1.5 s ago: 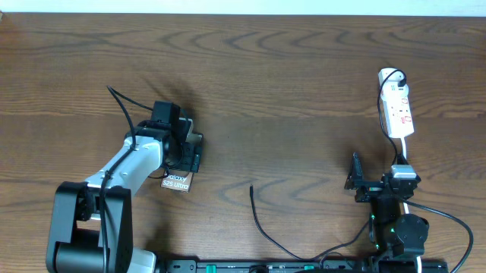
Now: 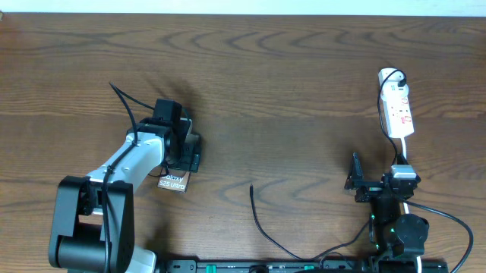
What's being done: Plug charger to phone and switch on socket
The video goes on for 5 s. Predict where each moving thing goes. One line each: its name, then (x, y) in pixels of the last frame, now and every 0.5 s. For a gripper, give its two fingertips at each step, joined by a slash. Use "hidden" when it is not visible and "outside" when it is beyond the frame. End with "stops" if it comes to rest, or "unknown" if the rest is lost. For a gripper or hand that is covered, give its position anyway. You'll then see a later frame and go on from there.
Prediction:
Galaxy smartphone: (180, 162) (180, 162) (180, 162) (180, 162) (184, 156) (210, 134) (241, 106) (249, 97) (249, 95) (245, 94) (242, 93)
robot's left gripper: (166, 160)/(195, 164) (168, 160)/(192, 164) (168, 159)/(192, 164) (168, 159)/(193, 163) (170, 153)/(195, 157) (211, 144)/(231, 143) (243, 112)/(250, 99) (249, 105)/(251, 78) (249, 109)/(251, 77) (243, 106)/(243, 74) (242, 105)/(242, 73)

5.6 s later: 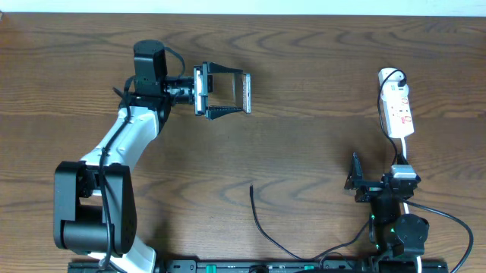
Galaxy smartphone: (242, 93) (242, 93) (242, 93) (242, 93) (242, 93) (242, 93) (242, 93) (242, 93) (241, 90) (240, 87) (238, 83)
robot's left gripper: (242, 105)/(242, 73) (242, 105)/(242, 73) (242, 105)/(242, 73) (242, 105)/(242, 73) (242, 105)/(242, 73) (242, 105)/(242, 73) (242, 105)/(242, 73) (242, 105)/(242, 73) (242, 104)/(241, 72) (241, 99)/(241, 69) (238, 96)/(238, 66)

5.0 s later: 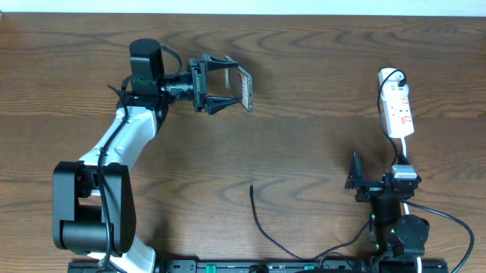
Galaxy smartphone: (238, 83) (237, 80) (236, 78) (235, 76) (234, 73) (236, 73) (247, 76) (259, 79) (265, 82) (268, 85) (277, 85)
robot's left gripper: (238, 96)/(238, 66) (237, 91)/(235, 62) (236, 90)/(235, 61) (235, 87)/(233, 58) (233, 85)/(232, 57) (236, 84)/(236, 57) (247, 89)/(248, 62) (259, 94)/(262, 68) (266, 98)/(270, 72) (265, 97)/(269, 71) (266, 98)/(273, 68)
robot's right gripper: (355, 154)/(397, 154) (348, 148)/(386, 142) (308, 111)/(323, 102) (280, 109)/(294, 97) (257, 120)/(272, 97) (253, 112)/(271, 90) (256, 102)/(277, 84) (255, 99)/(277, 84) (259, 97)/(275, 87) (271, 90)/(271, 89) (276, 88)/(276, 88)

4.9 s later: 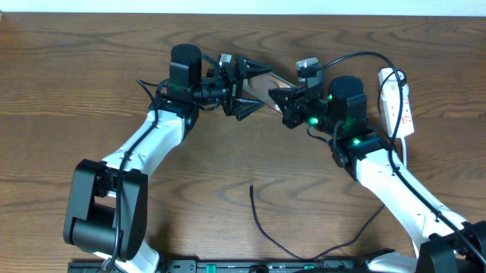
Galaxy smartphone: (270, 88) (308, 73) (286, 75) (264, 76) (255, 78) (255, 78) (247, 75) (233, 69) (218, 63) (195, 71) (181, 80)
robot's left gripper: (265, 99)/(271, 68) (262, 93)/(267, 67) (244, 74)/(248, 48) (237, 61)/(241, 35) (245, 64)/(249, 38) (246, 62)/(249, 41) (245, 52)/(245, 50) (245, 52)/(245, 51) (214, 42)/(214, 41) (166, 47)/(166, 45) (172, 53)/(172, 52)
robot's right gripper: (272, 91)/(272, 91) (312, 74)/(312, 74) (289, 69)/(289, 69) (262, 78)/(261, 78) (258, 79)/(258, 79) (259, 79)/(259, 79) (259, 77)/(259, 78) (258, 72)/(258, 85) (253, 69)/(257, 94) (244, 103)/(259, 117) (225, 174)/(254, 181)

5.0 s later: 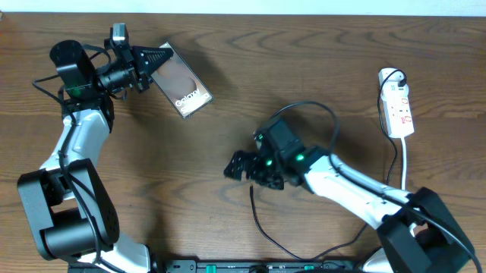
Galaxy smartphone: (181, 80) (181, 82) (181, 82) (181, 82) (181, 82) (181, 82) (174, 78) (163, 80) stops
black charger cable: (367, 224) (367, 224) (367, 224) (367, 224) (367, 224) (367, 224) (360, 212) (355, 205) (372, 212) (387, 217) (389, 219)
robot's left gripper: (172, 53)/(172, 52) (172, 54)/(172, 53) (172, 54)/(172, 53) (172, 54)/(172, 53) (172, 54)/(172, 53) (172, 54)/(172, 53) (165, 51)/(165, 50) (154, 50)/(154, 50) stops
robot's right gripper: (225, 174)/(254, 181) (226, 191)/(258, 194) (230, 193)/(261, 195) (239, 199)/(258, 201) (247, 200)/(251, 201) (249, 200)/(249, 200) (235, 171)/(235, 171) (224, 155)/(224, 155) (236, 161)/(236, 161) (297, 165)/(297, 165) (292, 159)/(317, 165)

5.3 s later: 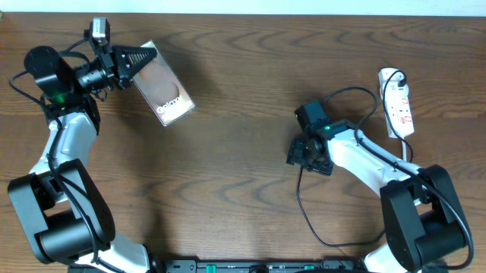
Galaxy smartphone: (163, 83) (163, 83) (163, 83) (163, 83) (163, 83) (169, 86) (180, 88) (189, 90) stops
black charger cable: (390, 221) (388, 221) (386, 220) (377, 216) (368, 212) (353, 204) (343, 198) (341, 196) stops
robot's left gripper: (155, 53)/(155, 52) (155, 53)/(155, 52) (155, 53)/(155, 52) (155, 53)/(155, 52) (155, 53)/(155, 52) (164, 55)/(164, 55) (185, 58)/(185, 58) (191, 59)/(191, 59) stops
robot's right gripper: (291, 159)/(314, 167) (294, 161)/(294, 161) (281, 159)/(296, 164) (291, 167)/(291, 167) (255, 159)/(255, 159) (219, 149)/(219, 149) (212, 152)/(212, 152) (211, 147)/(211, 147) (210, 143)/(210, 143) stops

